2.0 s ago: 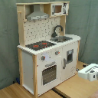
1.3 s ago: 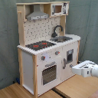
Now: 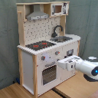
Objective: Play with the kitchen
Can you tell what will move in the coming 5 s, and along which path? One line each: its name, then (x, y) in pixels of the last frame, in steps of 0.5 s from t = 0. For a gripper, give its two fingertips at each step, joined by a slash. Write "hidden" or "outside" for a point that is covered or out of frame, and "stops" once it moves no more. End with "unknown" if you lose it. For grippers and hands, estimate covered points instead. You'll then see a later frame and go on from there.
gripper: (58, 60)/(64, 57) (54, 55)/(61, 53) (51, 53)/(57, 50) (47, 56)/(53, 53) (44, 58)/(51, 56) (40, 59)/(47, 57) (42, 58)/(42, 58) stops

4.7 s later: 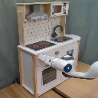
gripper: (43, 58)/(43, 58) (43, 58)/(43, 58) (43, 58)/(43, 58) (43, 58)/(43, 58) (43, 58)/(43, 58) (41, 56)/(44, 62) (43, 58)/(46, 65) (46, 55)/(49, 62) (49, 52)/(52, 58) (51, 49)/(55, 55) (53, 47)/(58, 52)

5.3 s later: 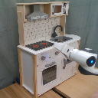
gripper: (54, 46)/(60, 50) (56, 43)/(62, 46) (58, 38)/(64, 40) (61, 32)/(67, 34) (64, 29)/(71, 30) (66, 26)/(73, 26) (67, 21)/(74, 21) (65, 18)/(72, 18) (63, 16)/(70, 15) (60, 15)/(67, 14) (58, 13)/(65, 12)

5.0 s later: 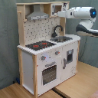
white toy microwave door: (59, 9) (59, 9) (59, 9) (59, 9) (59, 9) (59, 9) (59, 9) (59, 9) (59, 9) (60, 9) (61, 9)
gripper: (58, 13)/(65, 12) (57, 11)/(63, 10) (56, 10)/(62, 10) (55, 12)/(60, 11) (54, 13)/(60, 12) (52, 12)/(57, 12) (50, 13)/(55, 12) (53, 13)/(53, 13) (54, 12)/(54, 12) (56, 13)/(56, 13) (57, 13)/(57, 13)

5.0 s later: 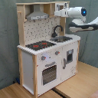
gripper: (57, 13)/(57, 13) (59, 13)/(59, 13) (60, 13)/(61, 13) (58, 12)/(63, 11) (59, 7)/(64, 6) (57, 4)/(62, 5) (54, 3)/(59, 4) (52, 3)/(57, 4) (50, 2)/(55, 4) (49, 1)/(54, 4) (48, 0)/(53, 4)

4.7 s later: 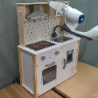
gripper: (49, 1)/(53, 4) (48, 0)/(53, 4) outside/(52, 4) outside/(52, 4) outside/(52, 5) outside/(53, 5) outside/(53, 6) outside/(52, 8) (49, 0)/(51, 9) (49, 0)/(50, 10) (50, 0)/(50, 10)

